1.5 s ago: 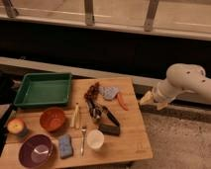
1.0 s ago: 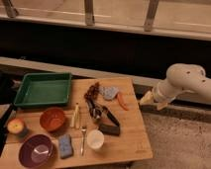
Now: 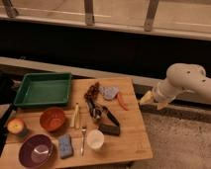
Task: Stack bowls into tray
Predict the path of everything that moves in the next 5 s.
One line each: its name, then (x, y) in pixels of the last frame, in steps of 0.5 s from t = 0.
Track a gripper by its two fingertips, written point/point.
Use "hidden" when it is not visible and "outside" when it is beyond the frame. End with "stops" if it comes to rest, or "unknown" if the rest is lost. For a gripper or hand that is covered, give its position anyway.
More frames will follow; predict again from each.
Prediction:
robot's right gripper: (142, 102)/(161, 107) (139, 103)/(158, 106) (118, 105)/(137, 104) (92, 107)/(111, 103) (92, 107)/(111, 103) (83, 106)/(101, 100) (65, 107)/(82, 100) (59, 112)/(75, 104) (57, 112)/(74, 104) (55, 111)/(71, 104) (52, 116)/(68, 109)

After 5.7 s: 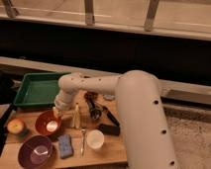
red bowl: (48, 123) (48, 121) (47, 120) (42, 130) (34, 143) (30, 148) (30, 148) (30, 150) (29, 152) (34, 148) (39, 145)
purple bowl: (35, 152) (35, 154) (35, 154) (35, 154) (35, 154) (35, 154) (35, 154) (35, 154) (34, 154) (37, 150) (40, 146)
robot's right gripper: (57, 117)/(61, 114) (59, 114)/(60, 114) (61, 110)/(62, 109) (54, 120)/(56, 119) (44, 133)/(45, 132) (40, 139)/(46, 134) (39, 139)/(45, 134) (40, 143)/(44, 139) (34, 147)/(49, 134) (30, 149)/(49, 132) (32, 147)/(50, 129)

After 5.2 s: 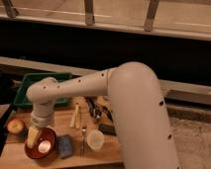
red bowl: (41, 143) (41, 143) (41, 143) (39, 144) (36, 147) (39, 132) (47, 114) (49, 108) (49, 103) (47, 96) (45, 89)
purple bowl: (41, 144) (41, 144) (41, 144) (40, 145) (36, 148) (39, 134) (47, 116) (49, 110) (49, 105) (47, 98) (45, 90)
robot's right gripper: (32, 145)/(52, 127) (38, 142)/(57, 124) (44, 143)/(62, 128) (42, 142)/(53, 132) (45, 137)/(46, 135) (48, 126)/(50, 125) (60, 103)/(61, 103) (61, 102)/(62, 101) (60, 96)/(61, 95) (54, 79)/(55, 78) (53, 74)/(54, 73)

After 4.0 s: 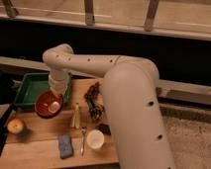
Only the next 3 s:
red bowl: (49, 103) (47, 96) (45, 89) (43, 82) (45, 85) (45, 87) (44, 90)
purple bowl: (49, 105) (47, 98) (45, 90) (43, 83) (46, 86) (45, 88) (44, 91)
robot's right gripper: (60, 96)/(61, 95) (54, 79)/(55, 78) (53, 74)/(54, 73) (54, 76)/(55, 75) (57, 80)/(58, 80) (55, 83)/(58, 82) (49, 88)/(62, 82)

